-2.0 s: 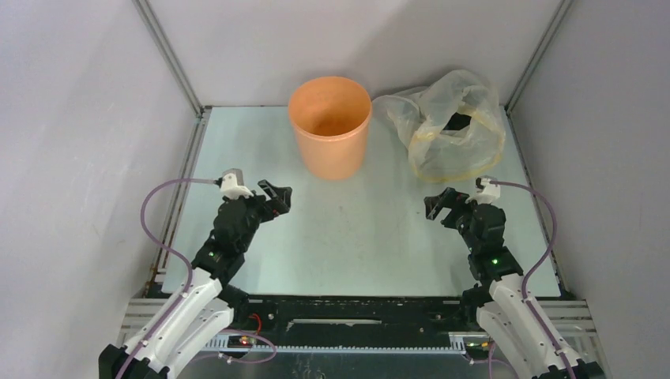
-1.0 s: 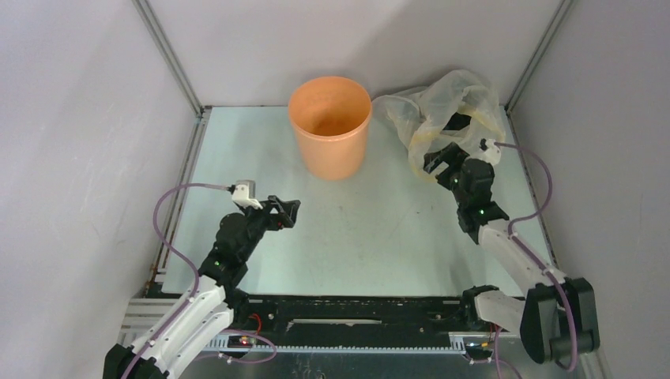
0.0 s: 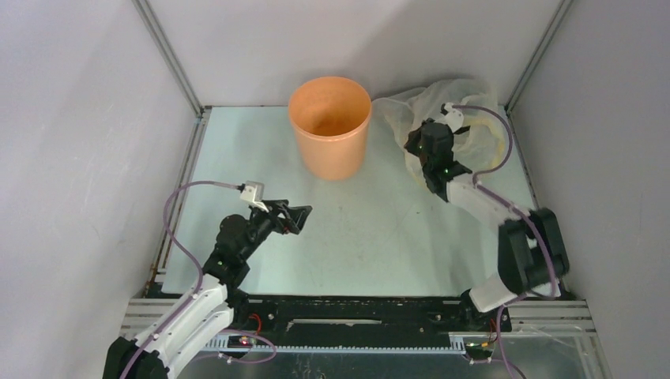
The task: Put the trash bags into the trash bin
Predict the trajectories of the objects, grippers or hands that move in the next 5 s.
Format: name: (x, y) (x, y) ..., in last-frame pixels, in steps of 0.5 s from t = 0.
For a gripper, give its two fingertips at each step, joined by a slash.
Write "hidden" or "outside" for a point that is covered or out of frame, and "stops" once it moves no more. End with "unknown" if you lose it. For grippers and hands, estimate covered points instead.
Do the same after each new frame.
clear plastic bag with yellow rim: (448, 129) (434, 146) (435, 148) (436, 149) (437, 150) (437, 152) (435, 157) (429, 163) stops
black trash bag: (456, 129) hidden (448, 151) (448, 151) (448, 151) (446, 151) (443, 152) (438, 153) stops
robot's left gripper: (288, 201)/(310, 206) (306, 208)/(325, 219) (329, 203)/(351, 219) (373, 166)/(396, 188) (384, 157)/(405, 177) (393, 167)/(393, 167) (395, 177)/(395, 177) (388, 194)/(388, 194) (393, 189)/(393, 189) (399, 188)/(399, 188) (396, 198)/(396, 198)
robot's right gripper: (412, 133)/(412, 133) (376, 154)/(395, 155) (423, 183)/(440, 187) (446, 188)/(461, 194) (449, 191)/(463, 197) (440, 191)/(451, 195) (417, 198)/(420, 198) (412, 198)/(412, 198) (401, 196)/(401, 196) (383, 193)/(383, 193) (393, 165)/(393, 165)

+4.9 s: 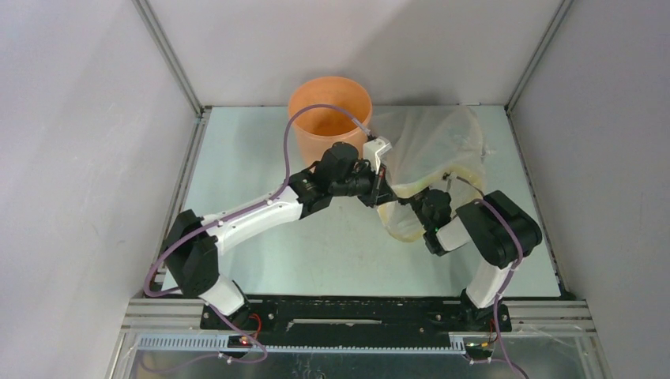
clear plastic bag with yellow rim: (430, 168) (435, 169) (440, 164) (448, 159) (453, 155) (450, 157) (439, 162) (436, 164) (439, 164) stops
black trash bag: (438, 153) (437, 153) (436, 154) (442, 147) (447, 142) (448, 150) (448, 164) (444, 178) (408, 201) (364, 222) (347, 252)
blue trash bag: hidden hidden hidden (427, 155) (432, 152) (431, 153) (446, 147) hidden hidden (450, 153) (450, 153)
robot's left gripper: (397, 197)/(397, 197) (391, 192)/(391, 192) (399, 166)/(399, 166) (403, 165)/(403, 165) (409, 163)/(409, 163) (403, 158)/(403, 158) (397, 169)/(397, 169) (395, 180)/(395, 180) (376, 180)/(391, 185) (294, 192)/(318, 196) (286, 221)/(311, 223)
robot's right gripper: (387, 171)/(387, 171) (411, 142)/(411, 142) (412, 140)/(416, 148) (426, 124)/(434, 143) (450, 132)/(451, 135) (440, 141)/(440, 141) (436, 153)/(436, 153) (427, 171)/(427, 171) (390, 203)/(390, 203) (334, 241)/(343, 228) (368, 203)/(395, 195)

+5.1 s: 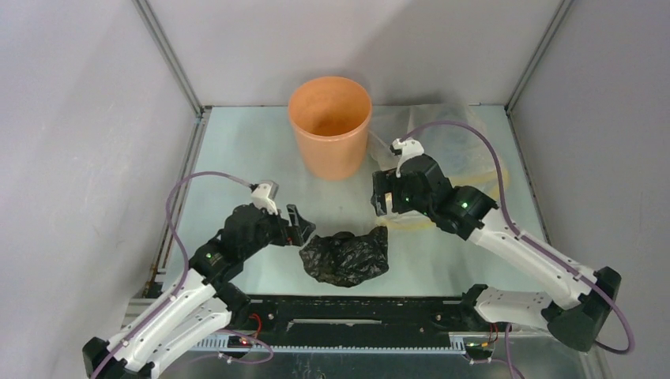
clear plastic bag with yellow rim: (442, 164) (442, 164) (442, 161) (465, 152) stops
black trash bag: (345, 257) (345, 257) (345, 257) (345, 257) (343, 255) (342, 255) (341, 255) (344, 240) stops
blue trash bag: (450, 153) (450, 153) (452, 149) (475, 141) (485, 141) stops
robot's left gripper: (290, 222)/(314, 225) (303, 231)/(327, 234) (306, 235)/(319, 236) (308, 233)/(319, 233) (315, 231)/(315, 231) (313, 236)/(313, 236) (312, 237)/(312, 237) (295, 235)/(295, 235) (296, 233)/(296, 233) (302, 236)/(302, 236) (303, 233)/(303, 233)
robot's right gripper: (373, 200)/(401, 192) (375, 189)/(402, 179) (411, 169)/(435, 164) (435, 148)/(462, 146) (381, 196)/(405, 186) (380, 232)/(396, 228) (375, 229)/(381, 228) (414, 217)/(414, 217) (427, 215)/(437, 217) (377, 230)/(390, 223) (346, 234)/(360, 222)

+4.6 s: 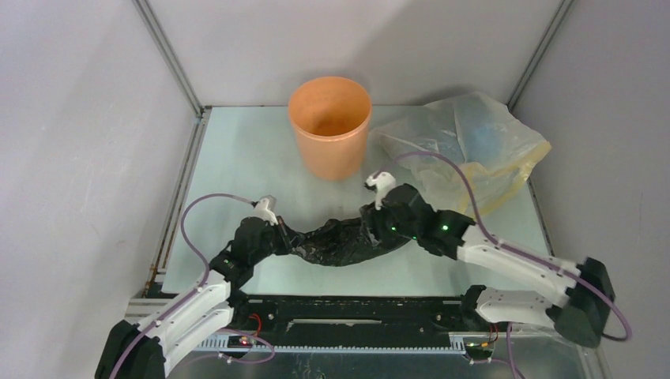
black trash bag: (347, 241) (347, 241) (348, 234) (350, 229) (355, 238) (366, 251) (366, 250) (366, 250) (354, 241) (337, 225) (336, 219)
robot's left gripper: (303, 235)/(303, 235) (303, 233)/(303, 233) (301, 235)/(301, 235) (300, 234)/(300, 234) (285, 225)/(304, 223) (314, 232)/(334, 238) (333, 222)/(354, 225) (337, 230)/(354, 234) (330, 226)/(330, 226) (303, 198)/(303, 198) (319, 210)/(319, 210)
robot's right gripper: (362, 230)/(376, 221) (349, 235)/(358, 227) (369, 218)/(369, 218) (406, 211)/(406, 211) (387, 244)/(387, 244) (376, 266)/(377, 266) (380, 267)/(381, 266) (381, 266)/(381, 266) (382, 266)/(383, 266) (395, 258)/(398, 256) (374, 254)/(391, 242)

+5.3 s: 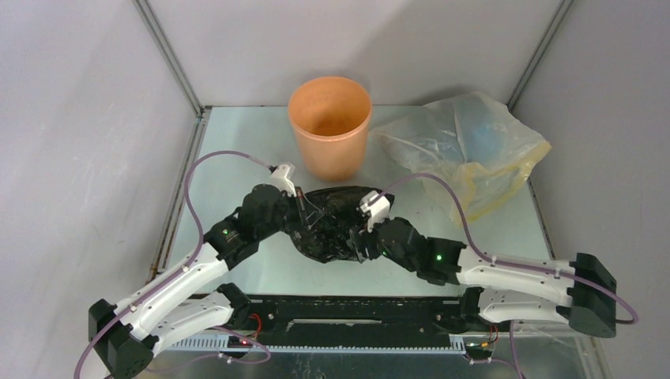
black trash bag: (336, 223) (335, 224) (336, 228) (349, 233) (358, 235) (358, 237) (359, 237) (359, 238) (359, 238) (358, 237) (352, 230)
robot's left gripper: (322, 211)/(322, 211) (322, 211)/(322, 211) (289, 202)/(292, 201) (278, 204)/(299, 200) (316, 221)/(326, 221) (336, 220)/(345, 217) (338, 224)/(341, 223) (340, 227)/(345, 224) (349, 224)/(355, 220) (347, 218)/(347, 218) (340, 212)/(340, 212)
robot's right gripper: (348, 240)/(364, 228) (343, 229)/(345, 226) (354, 220)/(354, 220) (370, 213)/(370, 213) (369, 215)/(369, 215) (366, 218)/(366, 218) (366, 218)/(366, 218) (365, 219)/(365, 219) (364, 220)/(364, 220) (370, 218)/(370, 218) (380, 215)/(400, 209)

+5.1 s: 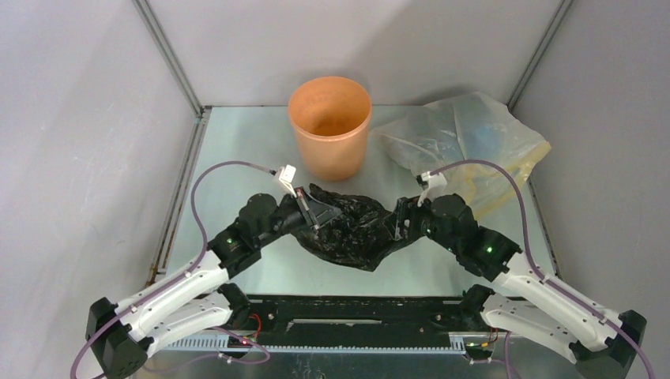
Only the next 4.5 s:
black trash bag: (351, 228) (333, 227) (323, 221) (315, 212) (311, 205) (304, 193) (301, 189) (326, 208) (356, 221) (372, 230)
robot's left gripper: (340, 209)/(340, 209) (333, 205)/(333, 205) (324, 190)/(324, 190) (319, 183)/(319, 183) (318, 179)/(318, 179) (306, 139)/(306, 139) (284, 105)/(284, 105) (291, 143)/(305, 128) (278, 178)/(302, 177) (289, 215)/(310, 217)
robot's right gripper: (384, 219)/(403, 213) (400, 235)/(420, 235) (379, 259)/(393, 243) (365, 264)/(377, 234) (358, 249)/(371, 219) (356, 243)/(356, 243) (356, 249)/(356, 249) (366, 221)/(366, 221) (391, 198)/(398, 202) (391, 211)/(417, 209)

